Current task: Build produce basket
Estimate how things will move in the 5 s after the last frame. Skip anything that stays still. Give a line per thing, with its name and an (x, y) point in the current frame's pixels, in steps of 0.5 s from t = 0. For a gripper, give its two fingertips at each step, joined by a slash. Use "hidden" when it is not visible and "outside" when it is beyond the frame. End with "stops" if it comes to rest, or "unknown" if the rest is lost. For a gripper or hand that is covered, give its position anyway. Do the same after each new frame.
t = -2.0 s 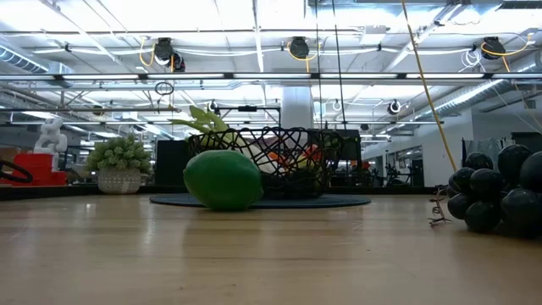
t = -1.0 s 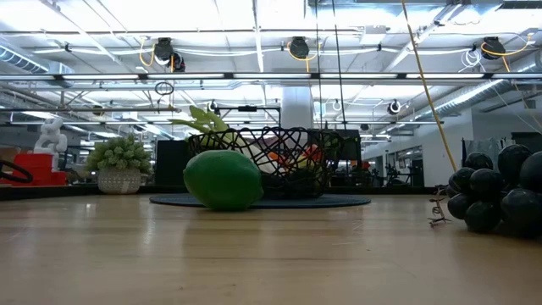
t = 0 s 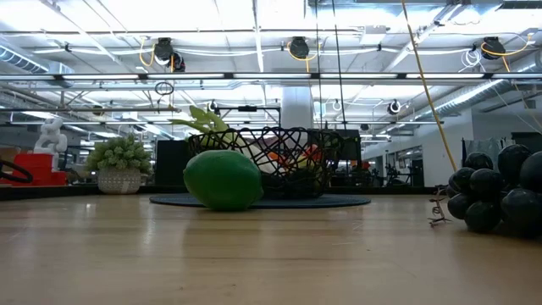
robot's left gripper: outside outside outside outside outside outside outside outside (191, 4)/outside (189, 1)/outside outside
robot's right gripper: outside outside outside outside outside outside outside/(338, 17) outside/(337, 13) outside/(334, 19) outside/(328, 27) outside/(327, 19)

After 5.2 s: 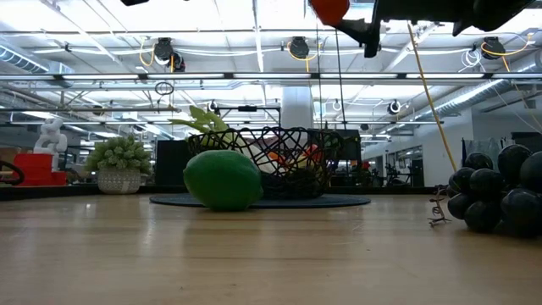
red tomato: (329, 5) (328, 21) (327, 34) (327, 30) (327, 35) (329, 44) (331, 45) (330, 44) (302, 60) (306, 114) (314, 149)
robot's left gripper: outside (191, 2)/outside (197, 13)/(203, 1) (197, 6)/outside outside outside outside outside outside stops
robot's right gripper: outside/(327, 19) (327, 3)/(328, 44) (327, 23)/(331, 58) (327, 12)/(330, 52) (328, 7)/(328, 47) (327, 28)/(333, 65) (331, 38)/(335, 70) (330, 25)/(333, 62) (298, 44)/(310, 73) (300, 100)/(315, 120) (306, 108)/(325, 126)

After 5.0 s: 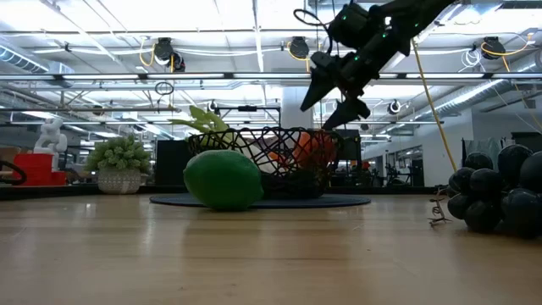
green lime: (223, 180) (223, 180) (223, 180) (223, 180) (223, 180) (221, 180) (218, 180) (220, 180) (223, 180) (196, 179) (174, 179)
robot's left gripper: outside outside (178, 1)/outside (202, 66)/(200, 51) (231, 111)/(241, 98) (232, 148)/(242, 147) (227, 177)/(231, 183) (228, 180)/(228, 183) (217, 149)/(224, 148) (224, 157)/(221, 157) (206, 136)/(205, 129)
robot's right gripper: (306, 108)/(325, 126) (313, 51)/(328, 77) (343, 12)/(355, 53) outside/(360, 40) outside/(368, 22) outside/(382, 15) outside/(382, 16) outside/(374, 30) outside/(369, 35) outside/(367, 37) outside/(359, 38)

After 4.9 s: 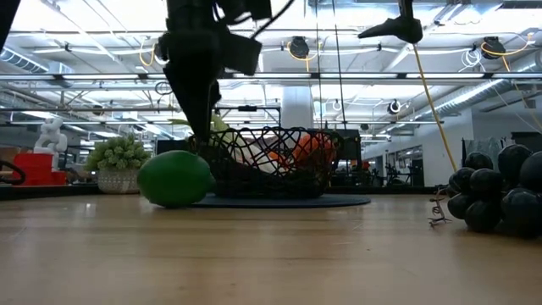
green lime: (175, 179) (169, 179) (176, 180) (174, 180) (175, 180) (175, 180) (202, 144) (246, 84) (290, 24) hidden hidden
robot's left gripper: (206, 145)/(203, 140) (201, 133)/(207, 122) (182, 128)/(199, 106) (172, 122)/(174, 102) (181, 142)/(175, 132) (182, 169)/(178, 166) (176, 183)/(170, 182) (194, 164)/(203, 151) (272, 48)/(294, 7) outside outside
robot's right gripper: outside/(359, 36) outside/(353, 38) outside/(353, 35) outside/(360, 27) outside/(361, 22) outside/(360, 22) outside/(360, 22) outside/(361, 22) outside/(364, 25) outside/(374, 26) outside/(373, 23)

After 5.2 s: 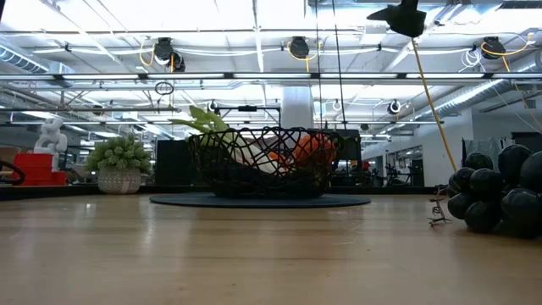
green lime: hidden hidden hidden hidden hidden (253, 15) (245, 86) (253, 107) (268, 134) (283, 161) (283, 161)
robot's left gripper: outside outside outside outside outside (248, 26)/outside (238, 89)/(251, 75) (243, 112)/(257, 99) (243, 111)/(264, 97) (236, 97)/(261, 79) (196, 85)/(219, 72)
robot's right gripper: outside/(369, 18) outside outside outside/(350, 0) outside/(354, 1) outside/(348, 14) outside/(341, 33) (336, 14)/(342, 39) (338, 25)/(345, 43) (338, 28)/(347, 48) (334, 16)/(348, 49)

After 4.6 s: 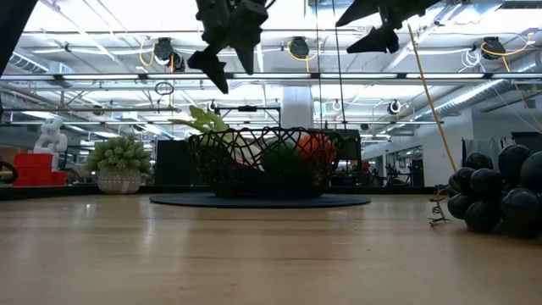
yellow lemon: hidden hidden hidden hidden hidden hidden hidden hidden (64, 34) (101, 4) hidden
robot's left gripper: (226, 93)/(251, 76) (188, 79)/(210, 67) (164, 70)/(175, 57) (92, 79)/(86, 66) outside outside outside outside (22, 123)/outside outside outside
robot's right gripper: (338, 25)/(348, 48) (333, 11)/(347, 48) outside/(345, 37) outside/(345, 22) outside/(343, 23) outside/(343, 26) outside/(341, 26) outside/(341, 26) outside/(344, 37) outside/(329, 6) outside

